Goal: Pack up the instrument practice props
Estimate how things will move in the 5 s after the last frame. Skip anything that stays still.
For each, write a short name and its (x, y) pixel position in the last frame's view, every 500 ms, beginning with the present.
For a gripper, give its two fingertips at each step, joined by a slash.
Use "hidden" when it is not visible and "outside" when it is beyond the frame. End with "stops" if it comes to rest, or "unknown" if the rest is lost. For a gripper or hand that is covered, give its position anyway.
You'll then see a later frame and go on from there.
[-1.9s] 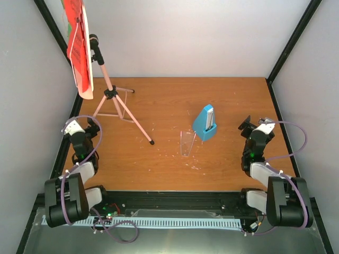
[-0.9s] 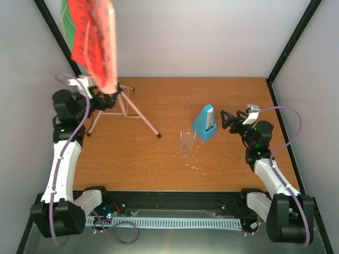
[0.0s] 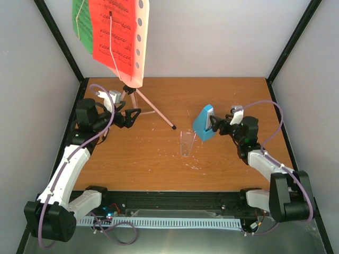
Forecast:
robot's right gripper: (210, 117)/(225, 116) (210, 118)/(224, 118) (199, 122)/(209, 120) (194, 124)/(206, 119) (204, 115)/(219, 114) (200, 99)/(213, 97) (196, 111)/(213, 110) (192, 101)/(209, 97) (191, 107)/(205, 104) (200, 118)/(211, 116) (202, 116)/(220, 119)

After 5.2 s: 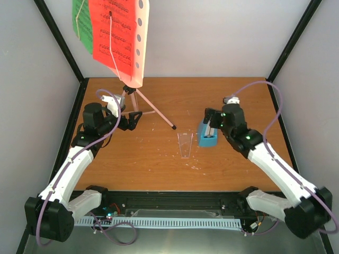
blue metronome: (208, 130) (208, 130) (208, 130) (206, 130) (194, 130) (194, 130) (194, 130) (192, 131) stops
clear plastic metronome cover: (185, 144) (185, 144) (185, 144) (184, 144) (177, 143) (177, 143) (177, 143) (175, 143) stops
robot's right gripper: (206, 110)/(226, 114) (234, 121)/(250, 133) (224, 131)/(236, 141) (215, 136)/(223, 141) (200, 138)/(208, 142) (203, 127)/(217, 129) (192, 121)/(208, 114) (181, 122)/(198, 113) (185, 130)/(202, 122) (184, 131)/(202, 124) (182, 129)/(198, 123)

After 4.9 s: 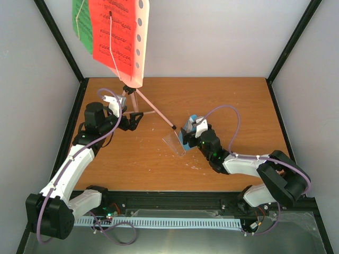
robot's right gripper: (181, 129)/(199, 123) (184, 129)/(198, 125) (184, 130)/(199, 125) (183, 128)/(200, 123) (186, 127)/(200, 124) (187, 129)/(201, 125) (187, 128)/(201, 126) (188, 128)/(201, 126) (187, 128)/(201, 126) (185, 128)/(203, 125) (190, 124)/(209, 119)

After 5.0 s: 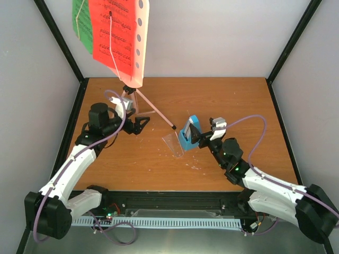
blue metronome: (191, 133) (191, 133) (191, 133) (191, 133) (191, 133) (191, 133) (191, 134) (191, 134) (192, 134) (192, 134) (198, 139)
robot's left gripper: (136, 110)/(149, 119) (162, 122)/(171, 132) (176, 122)/(182, 136) (185, 118)/(189, 131) (188, 119)/(190, 129) (188, 121)/(190, 128) (189, 121)/(190, 128) (182, 127)/(185, 139) (181, 130)/(186, 139) (182, 129)/(187, 137) (187, 141)/(192, 150)
robot's right gripper: (190, 124)/(210, 119) (197, 136)/(215, 131) (200, 135)/(218, 131) (201, 135)/(220, 131) (201, 135)/(220, 131) (202, 135)/(220, 130) (203, 134)/(221, 130) (204, 134)/(222, 131) (206, 134)/(224, 132) stops

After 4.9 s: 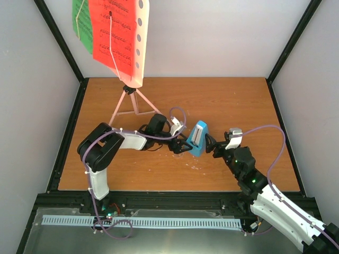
clear plastic metronome cover: (173, 144) (173, 144) (173, 144) (173, 144) (173, 144) (172, 147) (170, 155) (170, 164) stops
robot's left gripper: (187, 140)/(192, 148) (177, 139)/(185, 149) (167, 138)/(177, 144) (167, 139)/(177, 143) (168, 136)/(179, 140) (169, 141)/(180, 146) (168, 153)/(179, 159) (174, 164)/(184, 171) (163, 164)/(173, 170) (163, 169)/(171, 175) (166, 170)/(169, 173)
robot's right gripper: (207, 134)/(225, 133) (209, 135)/(227, 134) (211, 138)/(229, 137) (212, 139)/(230, 139) (211, 140)/(229, 140) (211, 141)/(229, 140) (211, 141)/(228, 141) (210, 142)/(228, 141) (211, 141)/(229, 142) (213, 140)/(231, 142) (215, 141)/(232, 143)

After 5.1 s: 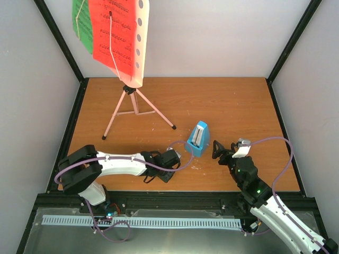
clear plastic metronome cover: (169, 164) (172, 159) (180, 137) (181, 133) (182, 136) (183, 139) (184, 141) (184, 142) (185, 143) (195, 155) (203, 160)
robot's left gripper: (167, 171)/(169, 172) (171, 169)/(172, 169) (178, 150)/(178, 150) (176, 143)/(176, 144) (175, 149)/(175, 150) (176, 151)/(176, 151) (176, 151)/(176, 152) (176, 152)/(176, 152) (177, 149)/(175, 154) (176, 141)/(179, 150) (177, 144)/(185, 148)
robot's right gripper: (215, 141)/(232, 144) (217, 141)/(234, 145) (211, 135)/(226, 134) (196, 137)/(205, 131) (196, 136)/(200, 129) (188, 136)/(192, 128) (180, 139)/(187, 130) (182, 136)/(188, 130) (183, 136)/(188, 131) (192, 149)/(199, 146) (207, 150)/(216, 151)

